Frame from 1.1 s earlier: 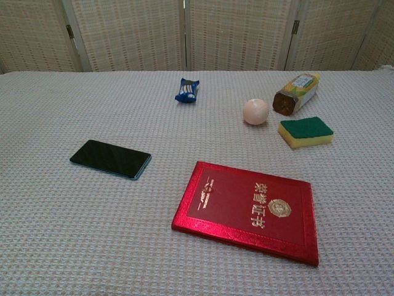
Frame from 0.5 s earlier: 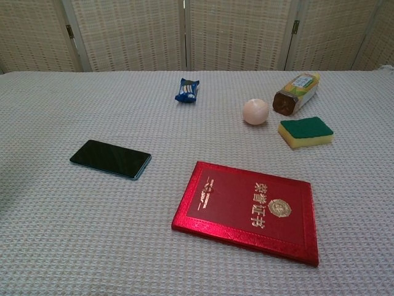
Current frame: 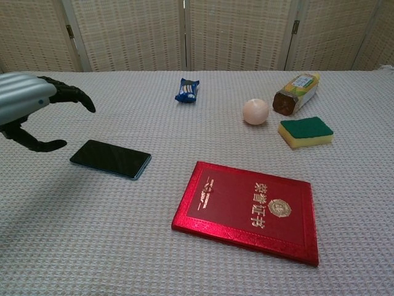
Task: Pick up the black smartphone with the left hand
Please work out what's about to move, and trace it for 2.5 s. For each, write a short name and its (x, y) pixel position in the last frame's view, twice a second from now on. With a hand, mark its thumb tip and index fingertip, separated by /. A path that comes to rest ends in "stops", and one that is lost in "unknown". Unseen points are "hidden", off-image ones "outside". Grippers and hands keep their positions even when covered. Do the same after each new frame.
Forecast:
black smartphone: (111, 159) (111, 159) (111, 159) (110, 158) (106, 157) (102, 152)
left robot hand: (66, 143)/(94, 112) (93, 162)/(122, 134) (96, 172)/(119, 146) (100, 173)/(119, 150) (104, 166)/(112, 152) (105, 156)/(105, 148)

